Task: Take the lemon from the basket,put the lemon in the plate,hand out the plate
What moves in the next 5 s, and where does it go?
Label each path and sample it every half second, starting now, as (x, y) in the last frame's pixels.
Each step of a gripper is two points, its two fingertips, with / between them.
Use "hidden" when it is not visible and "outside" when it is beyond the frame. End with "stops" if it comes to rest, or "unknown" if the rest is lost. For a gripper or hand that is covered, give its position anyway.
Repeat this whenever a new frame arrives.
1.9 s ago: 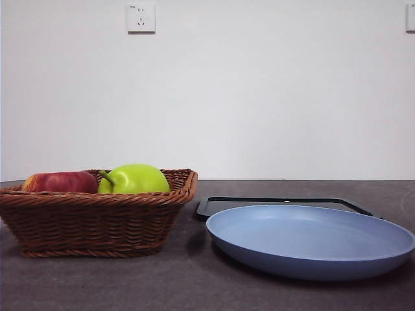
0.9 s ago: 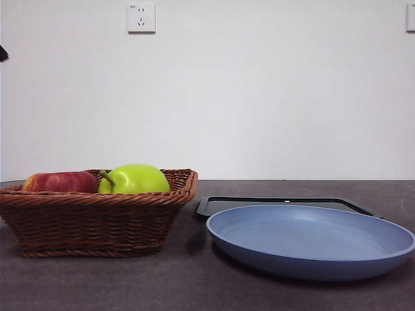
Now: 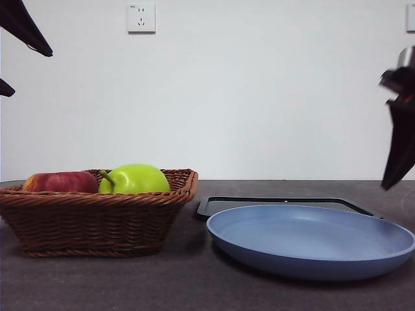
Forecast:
blue plate: (311, 242) (311, 242) (312, 239) (320, 177) (325, 159) (326, 159) (326, 164) (316, 159) (316, 176) (302, 185) (281, 166)
yellow lemon: hidden hidden hidden hidden hidden hidden (177, 71) (294, 101) (297, 158) (268, 175) (252, 159)
left gripper: (14, 93)/(51, 54) (13, 95)/(53, 56) (18, 94)/(57, 56) (72, 105)/(113, 79) (96, 166)/(143, 156) (104, 186)/(141, 181) (154, 73)/(192, 58) (265, 99)/(317, 82) (263, 122)/(314, 103) (228, 64)/(275, 35) outside
right gripper: (384, 189)/(414, 198) (386, 230)/(396, 238) (390, 222)/(399, 230) (407, 162)/(412, 170) (414, 141)/(414, 149) (414, 140)/(414, 148) (412, 144)/(414, 153) (404, 144)/(412, 152) (406, 150)/(412, 158) (386, 167)/(394, 173) (343, 157)/(349, 160)

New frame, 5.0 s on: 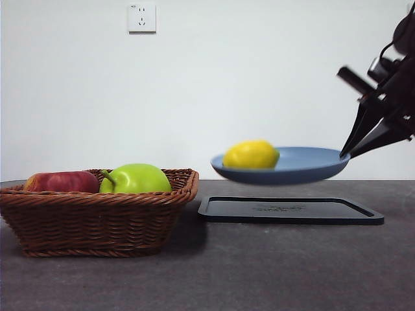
blue plate: (280, 165) (283, 200) stops
yellow lemon: (251, 158) (261, 191) (256, 192) stops
right gripper: (341, 156)/(347, 159) (340, 197)/(346, 200) (332, 157)/(353, 169) (329, 58)/(349, 69) (345, 0)/(358, 17) (379, 0)/(374, 45) stops

